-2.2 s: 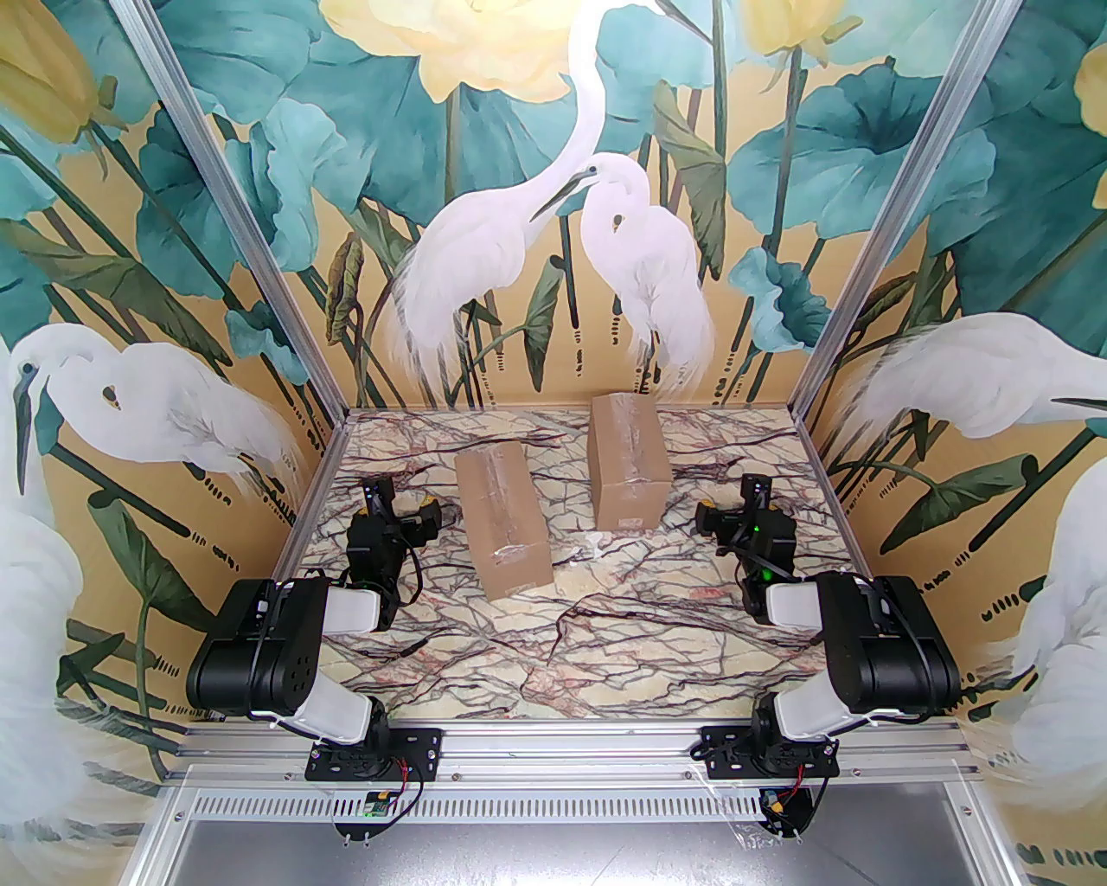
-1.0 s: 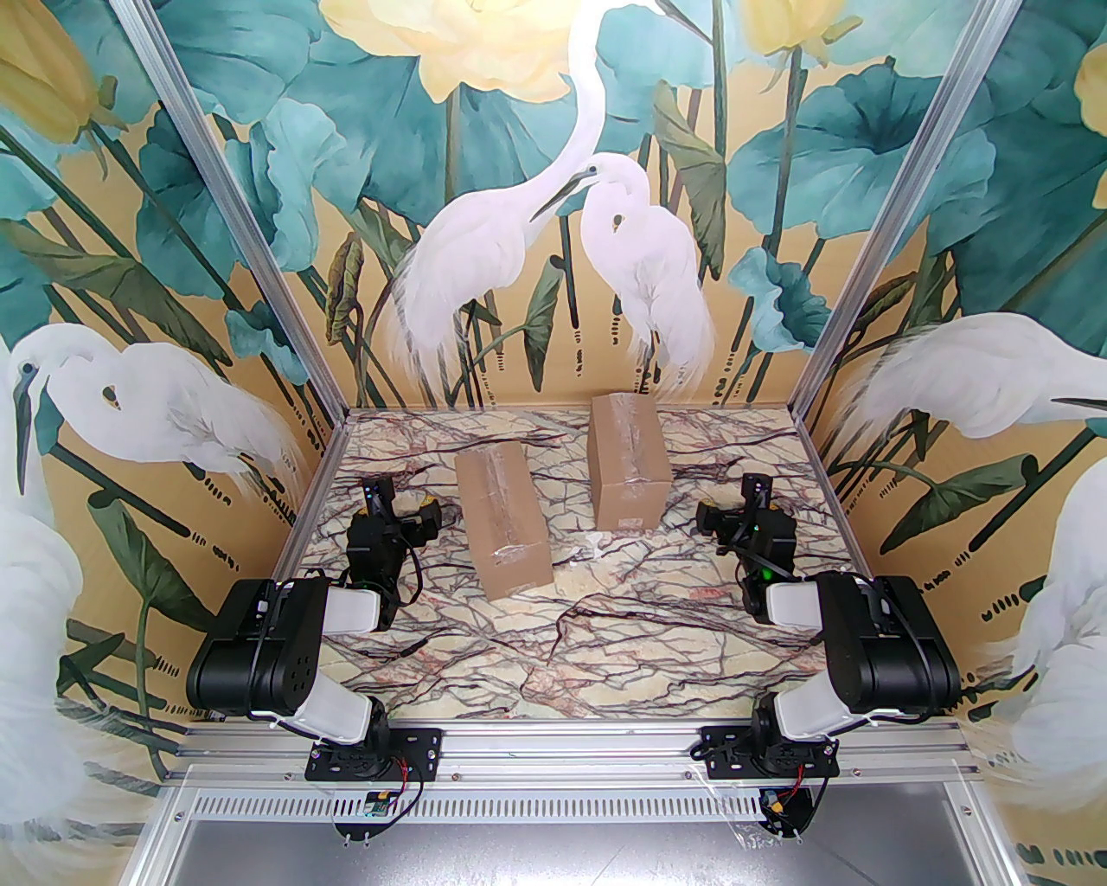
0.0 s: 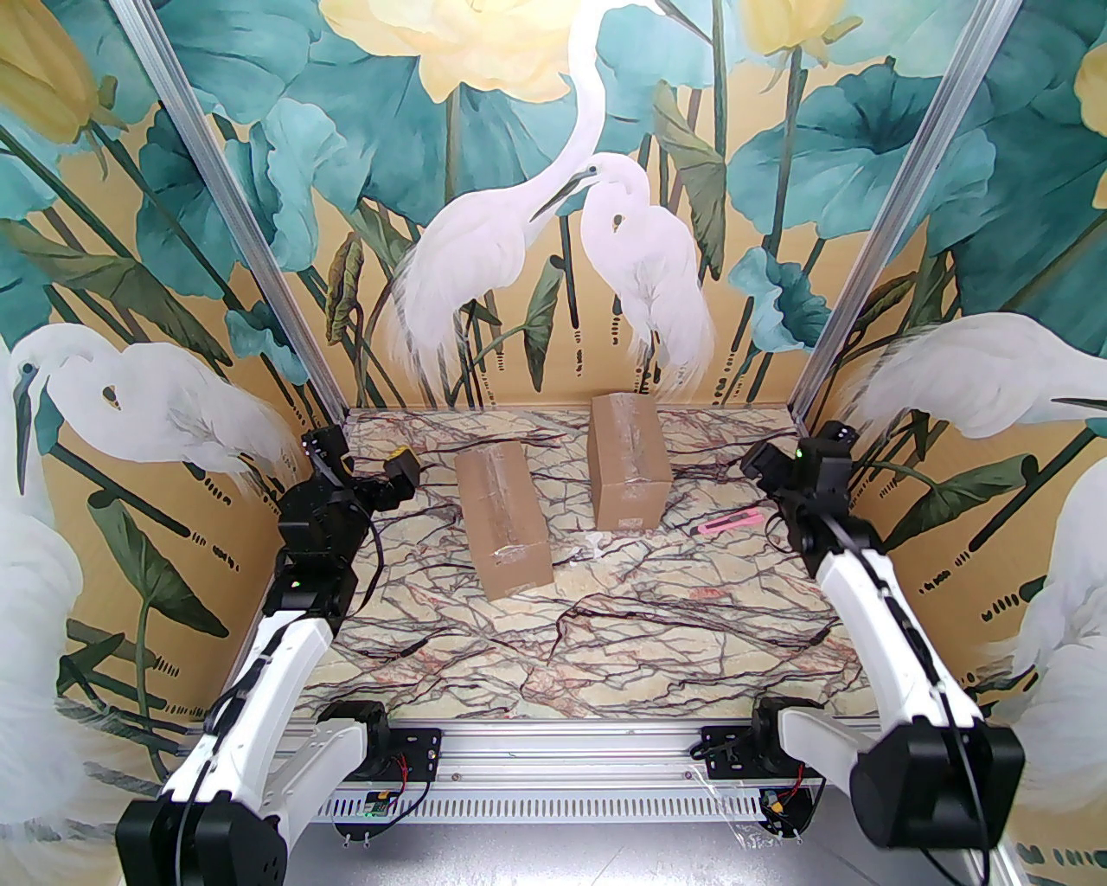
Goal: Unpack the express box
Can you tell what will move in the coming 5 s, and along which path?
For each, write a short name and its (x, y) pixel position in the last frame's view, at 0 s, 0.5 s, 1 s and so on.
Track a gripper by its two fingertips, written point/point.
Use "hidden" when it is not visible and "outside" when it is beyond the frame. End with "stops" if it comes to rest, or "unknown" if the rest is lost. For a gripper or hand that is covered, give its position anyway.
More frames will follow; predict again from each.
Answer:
pink utility knife: (730, 521) (730, 521) (730, 521) (730, 521) (731, 524) (734, 528) (740, 518) (739, 496) (730, 475) (721, 455) (716, 443)
left gripper: (424, 469)/(417, 459) (462, 483)/(457, 472) (476, 486)/(471, 475) (489, 489)/(485, 478) (497, 488)/(494, 478) (504, 486)/(501, 475) (541, 487)/(527, 465) (597, 490)/(567, 451) (635, 491)/(606, 451) (674, 491)/(644, 450) (697, 492)/(670, 451)
right gripper: (739, 469)/(754, 457) (763, 530)/(725, 479) (756, 535)/(723, 489) (750, 541)/(722, 500) (746, 541)/(725, 509) (745, 535)/(734, 518) (750, 521)/(741, 508) (747, 497)/(741, 485) (730, 482)/(729, 469) (713, 466)/(718, 453) (700, 456)/(709, 443)

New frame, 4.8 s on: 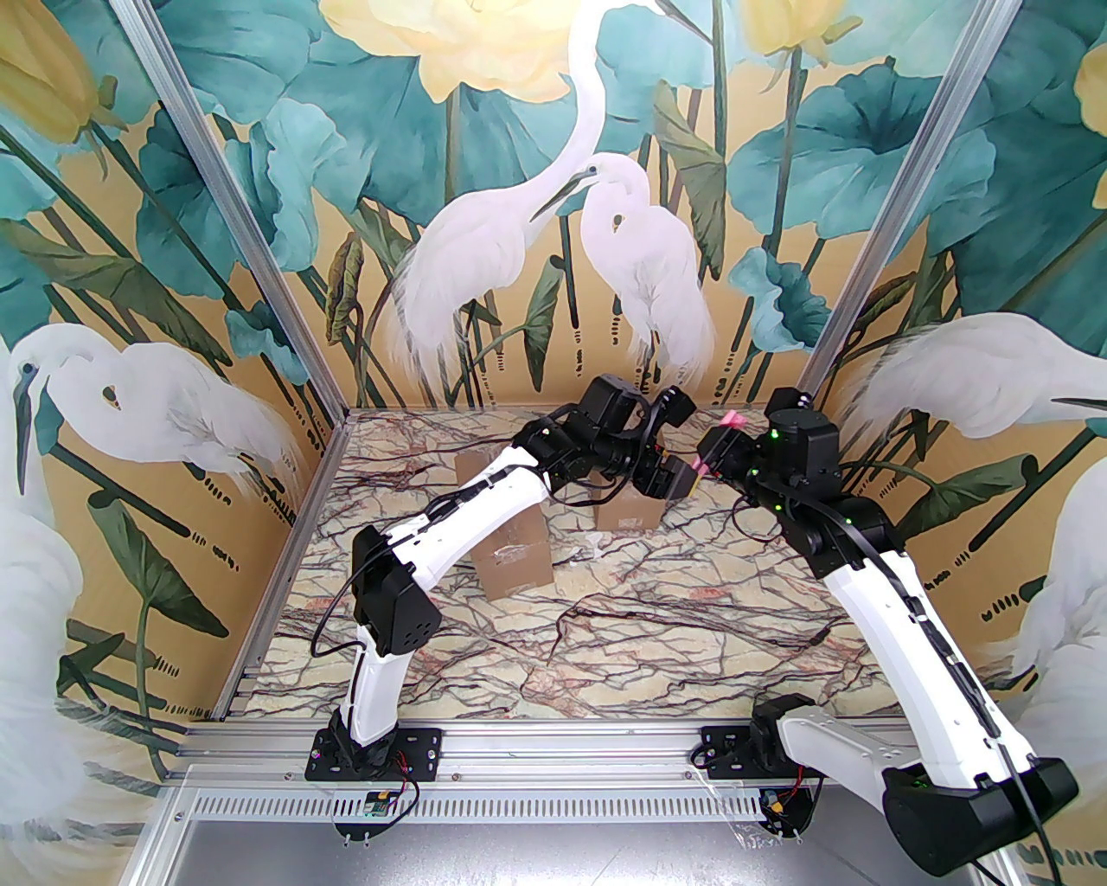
pink utility knife: (716, 443) (717, 443) (717, 443) (718, 443) (715, 443) (717, 441) (720, 438) (724, 439) (719, 442) (719, 449) (698, 462)
left gripper: (697, 491)/(668, 450) (697, 493)/(673, 452) (697, 495)/(678, 453) (697, 497)/(683, 455) (696, 488)/(677, 455) (700, 486)/(679, 455) (704, 486)/(690, 451) (707, 490)/(715, 428) (702, 493)/(714, 428) (691, 492)/(698, 435) (629, 466)/(607, 434)
right gripper: (702, 457)/(711, 443) (697, 456)/(706, 442) (691, 455)/(701, 442) (685, 453)/(695, 441) (699, 456)/(706, 442) (693, 451)/(702, 437) (689, 447)/(698, 435) (684, 449)/(694, 436) (682, 451)/(692, 437) (680, 454)/(690, 440) (667, 459)/(678, 446)

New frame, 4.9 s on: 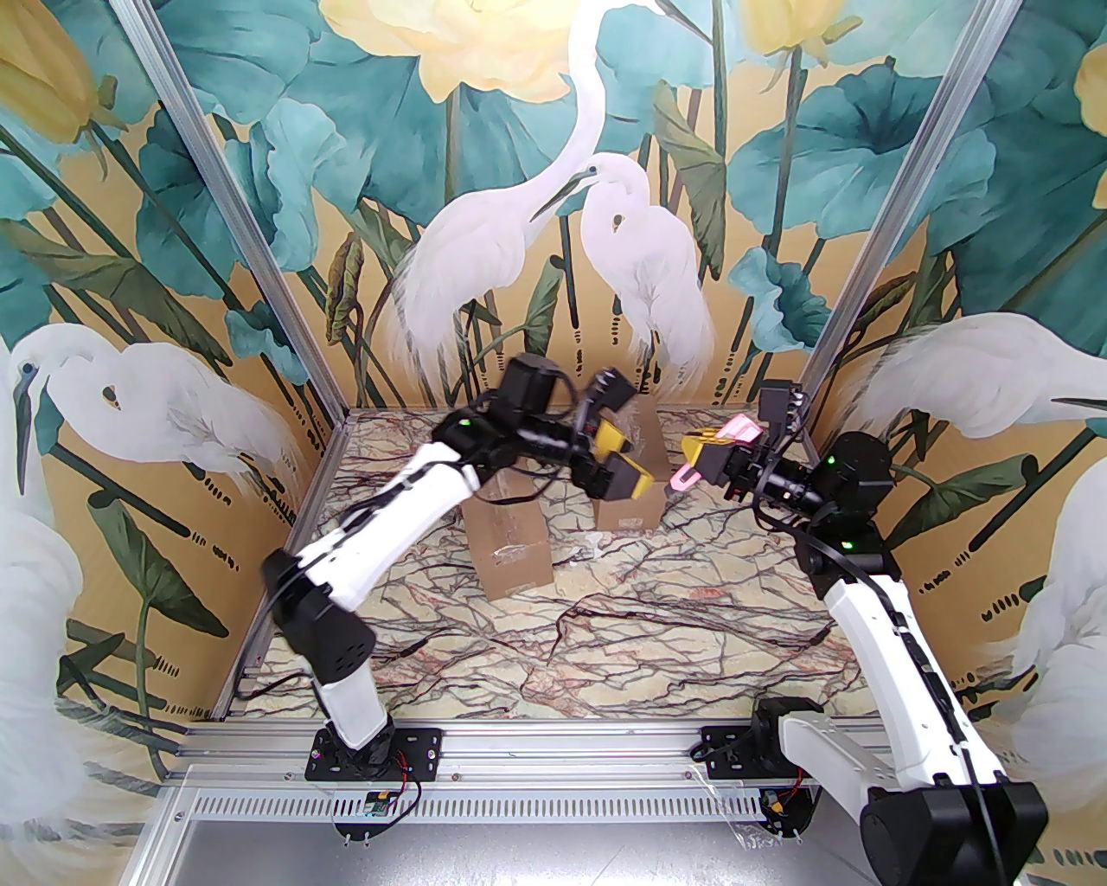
taped brown cardboard box: (503, 519) (503, 519) (503, 519) (502, 522) (510, 528) (521, 536) (521, 536) (521, 536) (526, 533) stops
pink utility knife: (714, 452) (633, 505) (581, 540) (567, 544) (585, 520) (605, 504) (604, 474) (571, 459) (560, 464) (557, 479) (559, 480)
left gripper: (654, 481)/(628, 443) (528, 405)/(524, 396) (512, 424)/(508, 416) (500, 445)/(497, 438) (490, 473)/(486, 467) (491, 491)/(488, 485) (476, 502)/(470, 498) (472, 516)/(431, 561) (495, 505)/(457, 545) (505, 478)/(464, 511) (507, 480)/(469, 501)
right gripper: (681, 448)/(692, 434) (607, 504)/(624, 493) (562, 550)/(578, 538) (549, 555)/(565, 543) (572, 527)/(585, 517) (588, 512)/(602, 502) (581, 471)/(597, 460) (550, 459)/(564, 448) (538, 464)/(552, 453) (536, 481)/(550, 472) (539, 480)/(553, 471)

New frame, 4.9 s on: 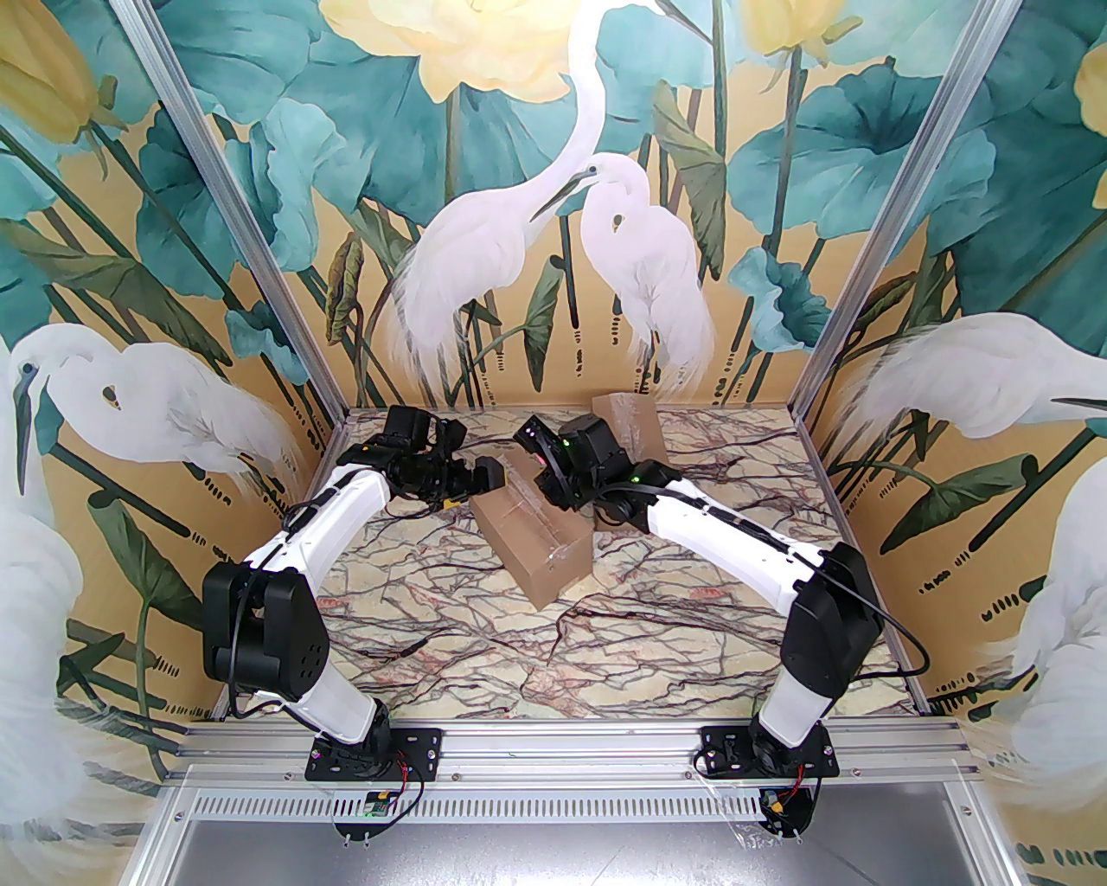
pink utility knife: (559, 486) (560, 457) (520, 447) (507, 447) (501, 449) (495, 452) (495, 450) (495, 449) (497, 450) (501, 453) (506, 455)
left gripper: (510, 481)/(467, 505) (496, 474)/(477, 483) (488, 478)/(470, 491) (486, 480)/(468, 494) (486, 482)/(468, 495) (486, 483)/(467, 497) stops
right gripper: (538, 486)/(552, 478) (543, 455)/(557, 446) (501, 441)/(514, 433) (487, 440)/(500, 433) (480, 442)/(493, 435) (472, 445)/(486, 438) (473, 442)/(487, 435) (474, 440)/(488, 433) (477, 444)/(491, 437) (480, 446)/(494, 439) (485, 449)/(499, 442)

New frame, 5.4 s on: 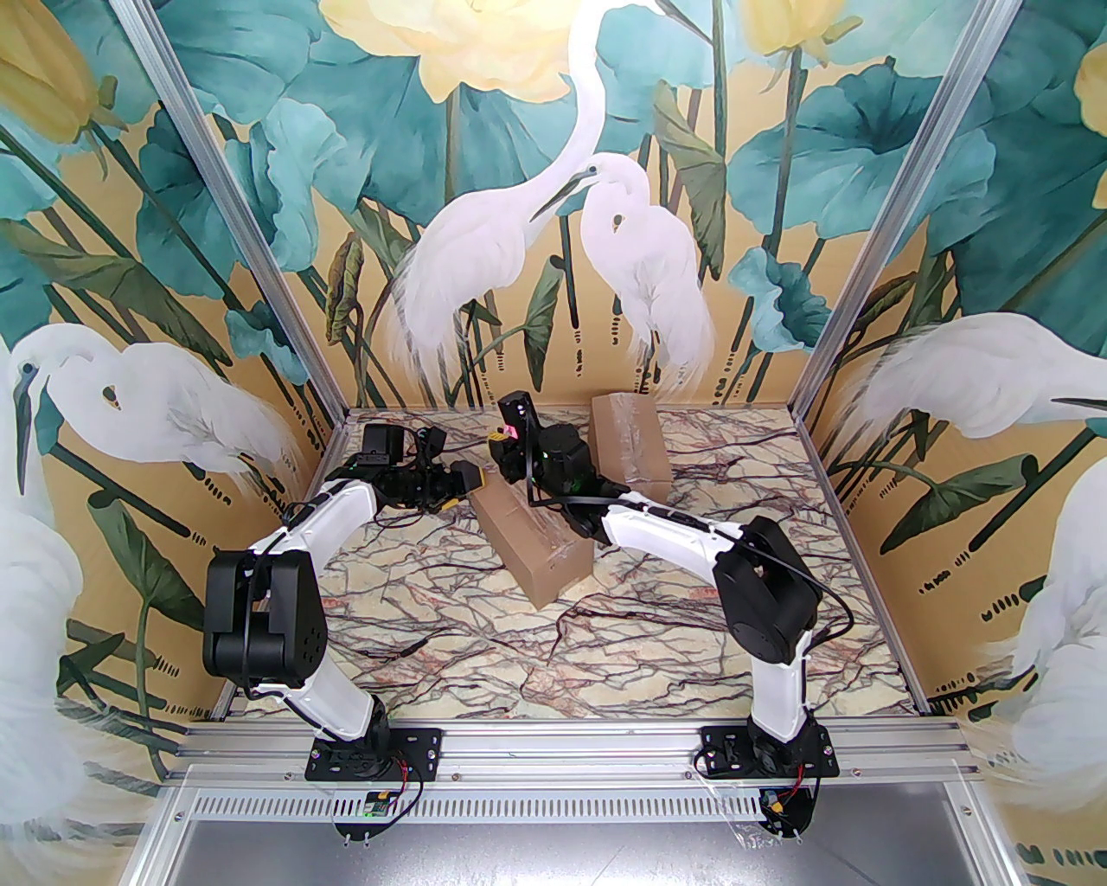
left gripper: (486, 483)/(462, 504) (488, 483)/(464, 504) (488, 478)/(458, 500) (488, 467)/(474, 479) (490, 471)/(474, 483) (492, 472)/(475, 486) stops

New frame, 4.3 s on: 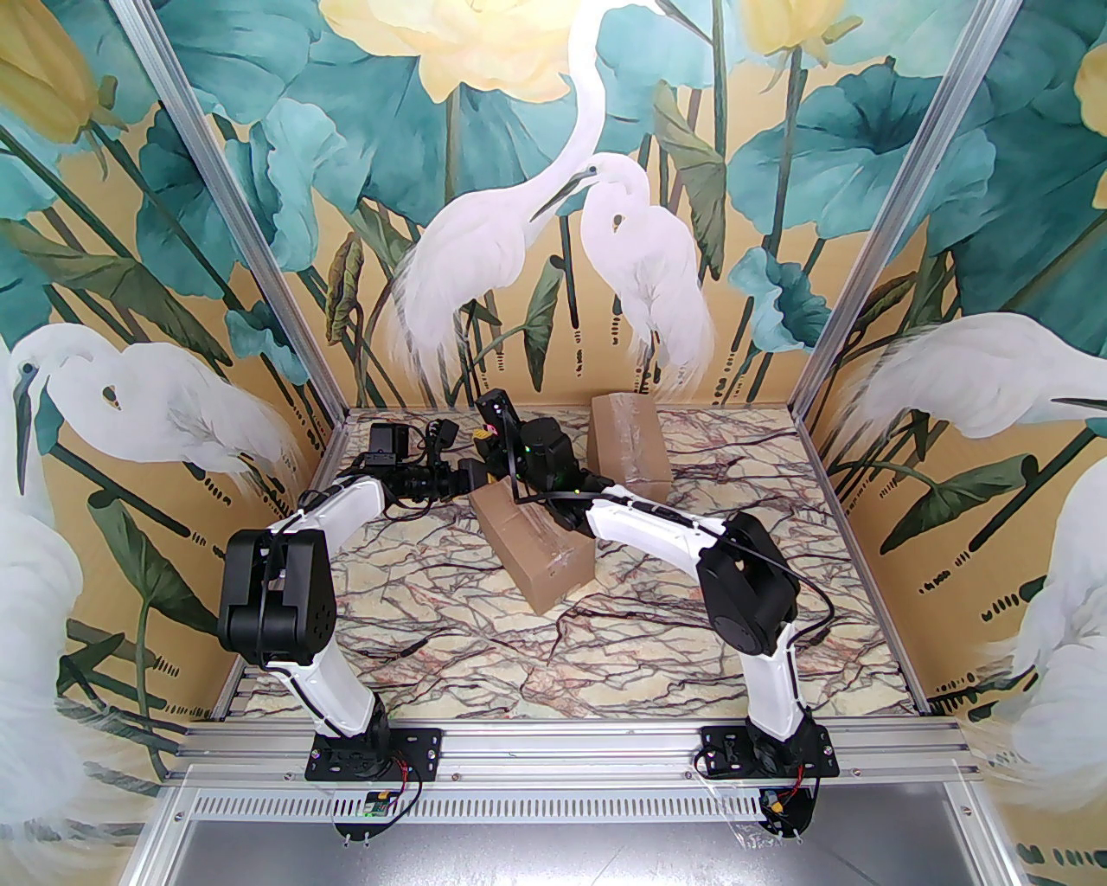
pink utility knife: (493, 453) (498, 456) (503, 459) (509, 462) (512, 464) (512, 466) (513, 468) (518, 474) (526, 481) (530, 486) (534, 491)
right gripper: (474, 446)/(488, 440) (479, 450)/(493, 443) (484, 453)/(498, 446) (490, 457)/(503, 450) (493, 459)/(507, 452) (493, 460)/(507, 453) (496, 463)/(510, 456) (501, 469)/(514, 462) (507, 476)/(521, 469) (511, 481)/(525, 474) (514, 486)/(528, 479)

